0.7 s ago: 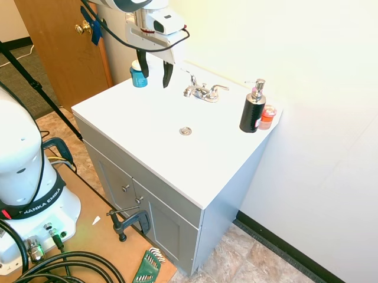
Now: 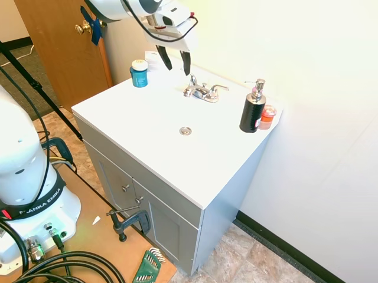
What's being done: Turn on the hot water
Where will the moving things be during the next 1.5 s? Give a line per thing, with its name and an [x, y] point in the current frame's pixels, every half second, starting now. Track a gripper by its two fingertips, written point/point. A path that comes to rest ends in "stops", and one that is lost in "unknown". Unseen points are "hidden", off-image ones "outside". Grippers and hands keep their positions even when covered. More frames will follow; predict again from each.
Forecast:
gripper: [187, 72]/[170, 67] [199, 64]/[184, 62] [199, 65]/[184, 64] [202, 75]/[188, 73]

